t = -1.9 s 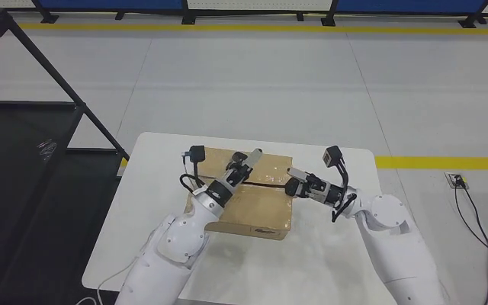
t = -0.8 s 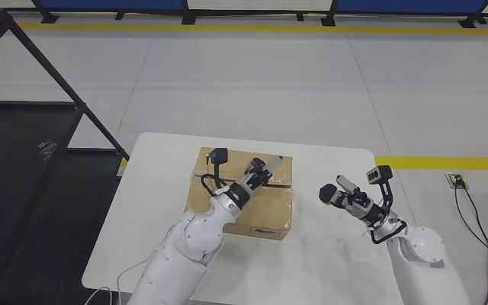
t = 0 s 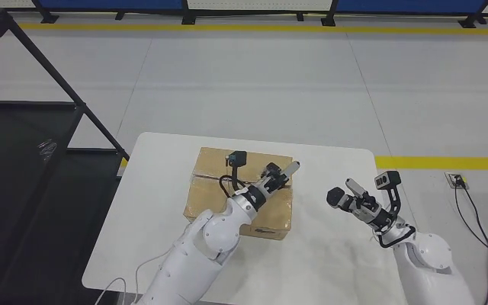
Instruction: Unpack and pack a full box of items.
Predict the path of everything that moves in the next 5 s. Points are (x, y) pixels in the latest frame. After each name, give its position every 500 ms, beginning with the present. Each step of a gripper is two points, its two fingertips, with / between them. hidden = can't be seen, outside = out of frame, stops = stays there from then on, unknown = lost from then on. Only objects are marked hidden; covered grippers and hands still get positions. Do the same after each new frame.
robot's left gripper: (276, 168)/(299, 163) (285, 169)/(309, 164) (288, 162)/(312, 157) (290, 154)/(313, 149) (226, 123)/(227, 123) (133, 153)/(116, 149) (132, 169)/(113, 159) (153, 171)/(140, 160) stops
robot's right gripper: (350, 180)/(329, 193) (354, 181)/(331, 194) (354, 180)/(332, 194) (353, 179)/(331, 194) (324, 180)/(313, 190) (309, 179)/(307, 189) (277, 197)/(299, 185) (256, 211)/(296, 186) (259, 204)/(288, 189) (268, 197)/(284, 190) (277, 193)/(278, 192)

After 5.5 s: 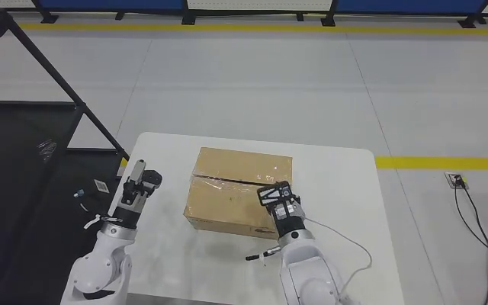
clear packing tape strip: (243, 188) (239, 178) (235, 170) (230, 165) (234, 166) (237, 167) (239, 169) (241, 171) (244, 178) (244, 182) (244, 183)
robot's left gripper: (154, 173)/(140, 162) (156, 178)/(142, 166) (152, 179)/(141, 167) (168, 176)/(160, 163) (191, 169)/(189, 153) (204, 171)/(204, 154) (205, 173)/(205, 157) (207, 175)/(208, 158) (211, 177)/(213, 160) (213, 176)/(216, 160) (211, 175)/(212, 159)
robot's right gripper: (275, 183)/(275, 183) (267, 167)/(268, 167) (265, 161)/(265, 161) (254, 147)/(254, 146) (264, 148)/(265, 148) (268, 150)/(268, 150) (272, 155)/(273, 155) (271, 160)/(281, 157) (277, 164)/(293, 160) (274, 165)/(298, 159) (234, 184)/(270, 163)

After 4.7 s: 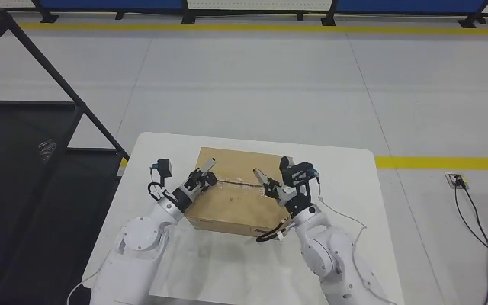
robot's left gripper: (211, 175)/(212, 159) (211, 175)/(212, 159) (212, 175)/(212, 159) (212, 175)/(213, 159) (203, 172)/(201, 156) (190, 173)/(185, 157) (184, 174)/(179, 157) (179, 175)/(171, 159) (173, 178)/(164, 162) stops
robot's right gripper: (252, 172)/(284, 159) (237, 184)/(270, 167) (264, 176)/(265, 176) (286, 181)/(286, 181) (279, 177)/(279, 177) (276, 184)/(277, 184) (270, 183)/(270, 183) (251, 183)/(251, 184) (233, 180)/(233, 180) (217, 182)/(217, 182) (216, 185)/(216, 185)

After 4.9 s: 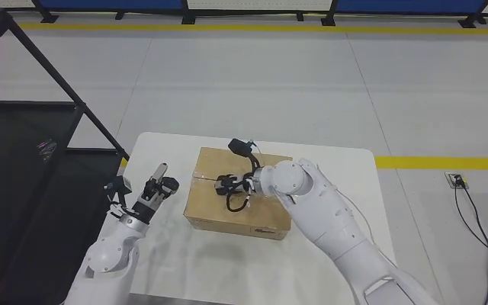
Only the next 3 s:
brown cardboard box: (239, 193) (239, 193) (242, 195) (250, 203) stops
clear packing tape strip: (244, 186) (244, 186) (246, 188) (250, 196) stops
robot's left gripper: (173, 180)/(163, 164) (179, 179)/(170, 163) (181, 179)/(173, 163) (181, 179)/(174, 163) (183, 181)/(177, 165) (186, 186)/(182, 170) (187, 187)/(183, 170)
robot's right gripper: (215, 185)/(215, 185) (235, 186)/(236, 186) (267, 185)/(267, 185) (284, 183)/(284, 183) (298, 180)/(298, 180) stops

